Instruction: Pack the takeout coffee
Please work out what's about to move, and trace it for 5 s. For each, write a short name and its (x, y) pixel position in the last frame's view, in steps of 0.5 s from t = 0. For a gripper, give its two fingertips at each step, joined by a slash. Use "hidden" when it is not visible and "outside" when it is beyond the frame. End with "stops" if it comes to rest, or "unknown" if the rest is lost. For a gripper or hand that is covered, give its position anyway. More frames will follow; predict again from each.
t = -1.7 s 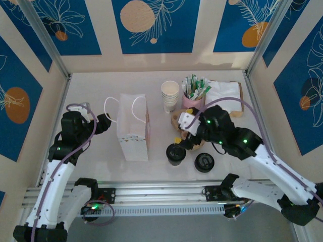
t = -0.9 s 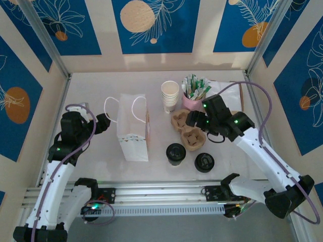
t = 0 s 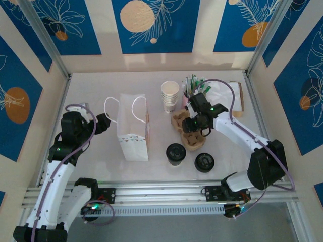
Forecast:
white paper bag: (133, 127) (133, 127) (133, 127) (133, 127) (133, 127) (133, 127) (134, 127) (137, 127) (139, 127) (140, 128) (142, 128)
brown pulp cup carrier: (188, 129) (188, 129) (188, 129) (188, 128) (187, 125) (187, 125) (187, 126) (187, 128) (175, 120) (164, 112) (152, 105)
robot's left gripper: (92, 120)/(106, 116) (91, 120)/(105, 116) (91, 120)/(105, 116) (91, 120)/(105, 116) (89, 123)/(101, 117) (100, 141)/(108, 135) (111, 154)/(118, 149) (122, 158)/(129, 153) (127, 157)/(134, 153) (115, 146)/(125, 142) (100, 129)/(111, 126)
robot's right gripper: (186, 128)/(195, 125) (184, 129)/(193, 126) (185, 129)/(193, 126) (186, 129)/(191, 127) (185, 124)/(190, 122) (185, 125)/(191, 123) (184, 126)/(191, 124) (184, 127)/(190, 125) (184, 126)/(189, 125) (186, 114)/(191, 113) (153, 110)/(158, 106)

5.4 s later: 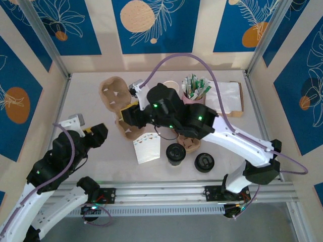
brown pulp cup carrier: (122, 108) (121, 106) (122, 104) (126, 102) (130, 99) (140, 98) (154, 99) (162, 101) (159, 102) (144, 99) (134, 101)
robot's left gripper: (93, 128)/(105, 124) (93, 127)/(104, 124) (102, 121)/(112, 118) (109, 119)/(116, 117) (111, 121)/(114, 120) (109, 123)/(112, 122) (110, 124)/(112, 123) (110, 126)/(112, 125) (112, 127)/(114, 126) (116, 127)/(118, 126) (116, 127)/(118, 126)
robot's right gripper: (122, 112)/(127, 109) (120, 110)/(126, 107) (122, 108)/(128, 105) (126, 106)/(132, 102) (131, 103)/(137, 100) (146, 99)/(151, 96) (159, 99)/(164, 98) (165, 101)/(169, 102) (159, 103)/(163, 103) (150, 99)/(153, 98) (129, 100)/(134, 98)

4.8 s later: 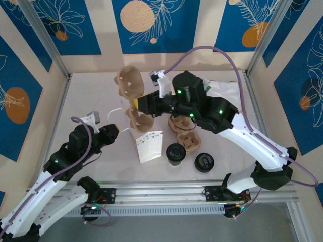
brown pulp cup carrier: (134, 99) (134, 103) (135, 108) (135, 109) (136, 109) (137, 112) (138, 114) (140, 116) (143, 118) (144, 119) (145, 120)
robot's left gripper: (116, 127)/(118, 126) (115, 127)/(117, 126) (116, 129)/(118, 128) (115, 129)/(118, 128) (115, 129)/(118, 128) (115, 129)/(117, 128) (115, 129)/(117, 128) (115, 130)/(117, 129) (115, 130)/(117, 128) (114, 130)/(116, 128) (110, 131)/(112, 129)
robot's right gripper: (136, 101)/(141, 99) (129, 104)/(134, 102) (136, 110)/(141, 108) (132, 108)/(137, 106) (134, 110)/(139, 107) (135, 113)/(140, 111) (136, 114)/(141, 112) (138, 117)/(143, 114) (139, 120)/(143, 118) (140, 121)/(145, 119) (145, 122)/(150, 120)

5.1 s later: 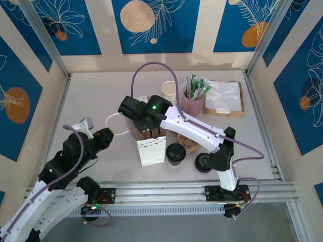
robot's left gripper: (110, 131)/(112, 129) (110, 131)/(112, 129) (111, 129)/(114, 128) (111, 129)/(115, 127) (112, 129)/(120, 126) (109, 126)/(120, 124) (99, 116)/(117, 116) (101, 102)/(118, 101) (101, 93)/(112, 90) (113, 96)/(120, 92) (119, 102)/(126, 98)
robot's right gripper: (146, 122)/(150, 120) (144, 125)/(148, 124) (141, 125)/(145, 123) (138, 124)/(143, 122) (136, 124)/(141, 121) (135, 123)/(140, 120) (133, 117)/(138, 114) (139, 111)/(145, 109) (140, 116)/(140, 116) (141, 122)/(141, 122) (141, 119)/(141, 119)

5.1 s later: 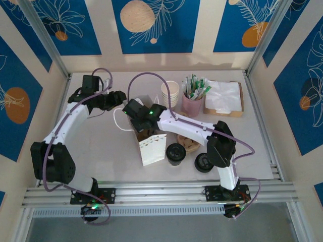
brown pulp cup carrier: (144, 124) (143, 127) (144, 132) (144, 134) (143, 134) stops
robot's left gripper: (119, 103)/(126, 99) (121, 104)/(127, 100) (121, 104)/(128, 101) (120, 104)/(127, 100) (118, 103)/(126, 100) (117, 103)/(125, 99) (112, 101)/(123, 97) (108, 100)/(120, 96) stops
robot's right gripper: (143, 119)/(143, 119) (144, 125)/(144, 125) (145, 131)/(145, 131) (144, 134)/(145, 134) (140, 129)/(140, 129) (135, 125)/(136, 125) (130, 123)/(133, 121) (127, 121)/(130, 119) (130, 121)/(134, 119) (132, 123)/(135, 120) (133, 124)/(136, 121)

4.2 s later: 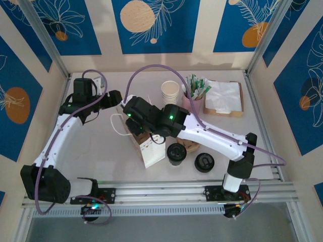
robot's right gripper: (131, 122)/(135, 119) (132, 123)/(136, 120) (134, 125)/(137, 122) (140, 121)/(144, 118) (161, 111)/(165, 108) (187, 114)/(195, 112) (180, 145)/(194, 140) (172, 157)/(189, 150) (171, 156)/(187, 150) stops

